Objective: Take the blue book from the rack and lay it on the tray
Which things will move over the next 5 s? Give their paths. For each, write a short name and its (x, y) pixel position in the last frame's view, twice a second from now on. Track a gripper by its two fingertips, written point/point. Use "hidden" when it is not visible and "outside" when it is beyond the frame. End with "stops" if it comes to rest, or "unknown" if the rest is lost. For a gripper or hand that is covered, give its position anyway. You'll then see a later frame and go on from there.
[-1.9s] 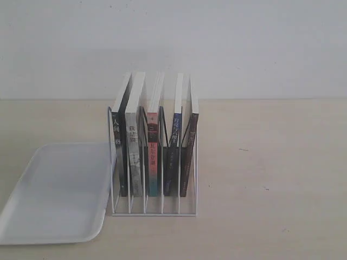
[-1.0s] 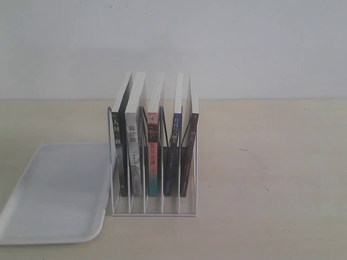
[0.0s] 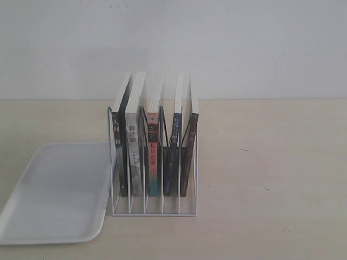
robot's right gripper: outside outside (327, 148)/(327, 148) (251, 185)/(251, 185) (251, 183)/(251, 183) (246, 122)/(246, 121) (203, 108)/(219, 106) (185, 94)/(200, 91) (187, 89)/(202, 85) (178, 95)/(201, 90) (178, 105)/(198, 100)

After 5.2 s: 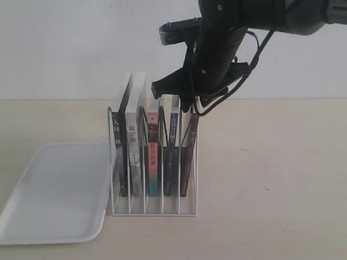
dark maroon book: (190, 135) (193, 127) (196, 117) (198, 103) (201, 97) (196, 124) (194, 136) stops
robot's right gripper: (178, 110)/(198, 105) (183, 108)/(191, 106) (186, 86)/(192, 85) (189, 65)/(196, 64) (193, 58)/(200, 58) (188, 88)/(195, 87) (177, 103)/(200, 101) (184, 66)/(208, 65) (131, 73)/(157, 70) (136, 88)/(159, 84) (144, 92)/(167, 89)

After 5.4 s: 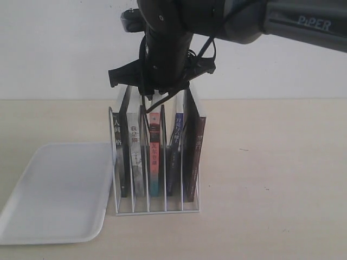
orange and teal book: (155, 134) (161, 134) (161, 125) (165, 105) (166, 99) (164, 112) (160, 131) (158, 142) stops
robot's right gripper: (144, 98)/(165, 95) (148, 97)/(159, 96) (150, 83)/(161, 82) (156, 52)/(168, 52) (157, 41)/(170, 41) (153, 67)/(165, 67) (145, 94)/(166, 92) (142, 80)/(168, 77) (157, 81)/(178, 77) (164, 86)/(184, 83) (161, 101)/(180, 98)

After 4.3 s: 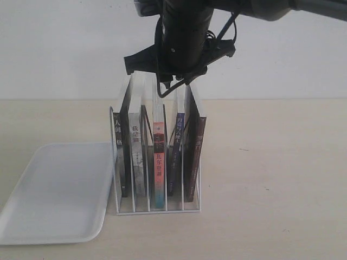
blue book: (177, 134) (177, 134) (175, 134) (179, 134) (180, 113) (185, 69) (204, 24) (100, 6) (61, 23) (52, 58) (57, 99)
robot's right gripper: (161, 86)/(181, 82) (161, 94)/(180, 91) (162, 103)/(178, 100) (167, 102)/(173, 101) (169, 78)/(176, 77) (180, 19)/(189, 19) outside outside outside (16, 6)/outside (11, 72)/(16, 63)

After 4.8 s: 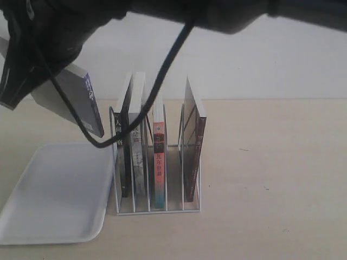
blue book: (59, 88) (54, 117) (54, 135) (61, 139) (61, 140) (59, 145) (57, 164) (57, 192) stops
robot's right gripper: (21, 60)/(26, 52) (15, 97)/(18, 88) (21, 140)/(22, 132) (30, 147)/(30, 139) (33, 151)/(33, 143) (32, 164)/(35, 151) (31, 190)/(42, 156) (23, 191)/(33, 151) (38, 98)/(58, 54) (94, 59)/(121, 12) (73, 7)/outside

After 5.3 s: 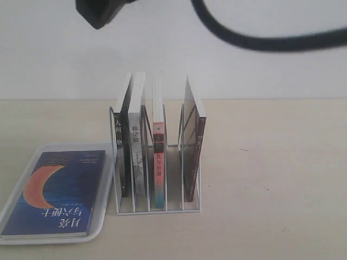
robot's right gripper: (72, 13)/outside (185, 208)/(185, 208) (208, 227)/(208, 227) (224, 204)/(224, 204) (266, 193)/(266, 193) (345, 187)/(346, 187) outside outside outside stops

